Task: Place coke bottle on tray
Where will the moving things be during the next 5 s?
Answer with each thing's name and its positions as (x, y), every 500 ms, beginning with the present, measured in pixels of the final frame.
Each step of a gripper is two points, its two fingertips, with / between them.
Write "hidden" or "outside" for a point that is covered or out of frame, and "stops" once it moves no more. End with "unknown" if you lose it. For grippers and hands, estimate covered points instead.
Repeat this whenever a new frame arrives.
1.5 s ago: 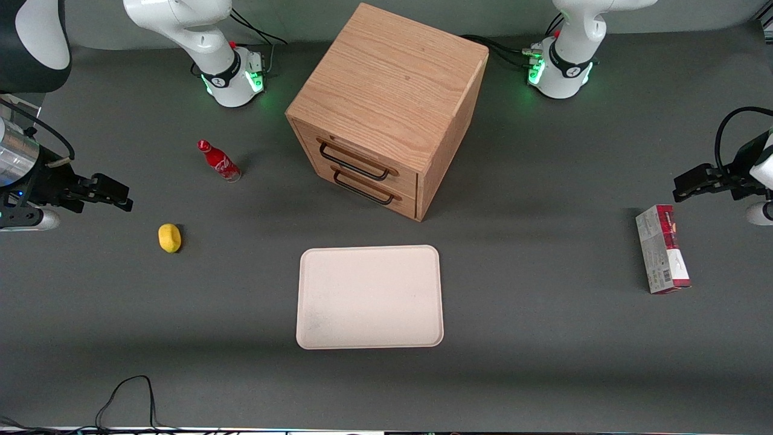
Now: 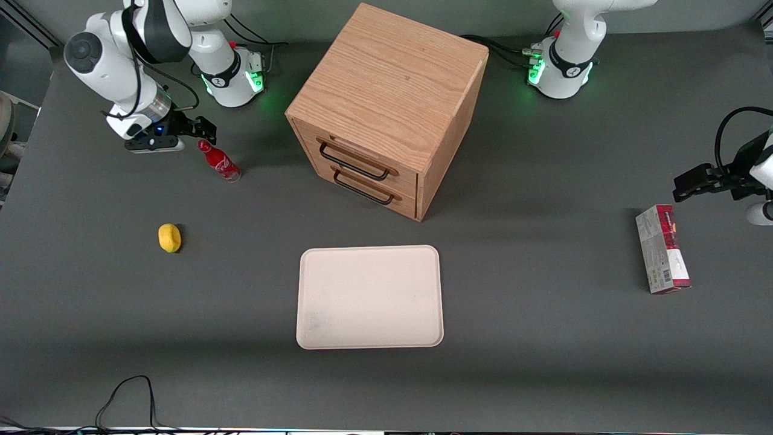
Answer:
red coke bottle: (220, 161) (220, 161) (220, 161) (220, 161) (213, 162) (190, 175) (194, 214) (268, 265) (309, 304) (315, 319) (313, 318)
gripper: (182, 144)/(213, 142) (187, 149)/(217, 147) (192, 153)/(220, 151) (202, 150)/(216, 149) (196, 150)/(208, 150) (163, 156)/(178, 153) (164, 201)/(181, 196) (249, 263)/(265, 257) (290, 300)/(304, 293) (302, 309)/(315, 302) (295, 316)/(315, 306)

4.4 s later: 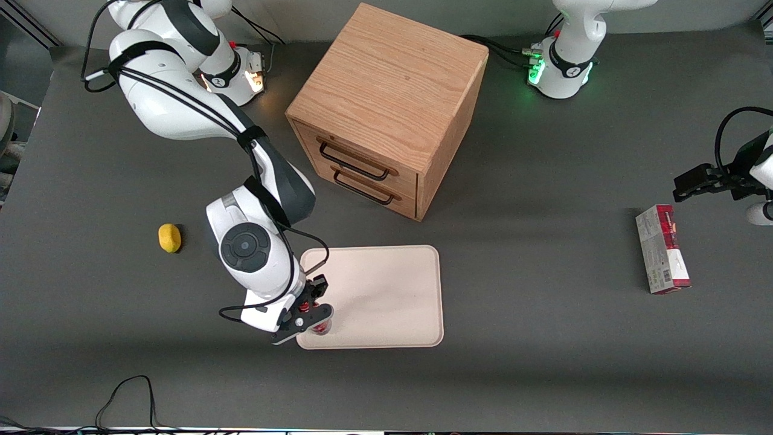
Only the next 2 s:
gripper: (300, 309)/(313, 302) (299, 313)/(315, 305) (274, 319)/(312, 304) (179, 263)/(222, 255) (118, 173)/(157, 172)

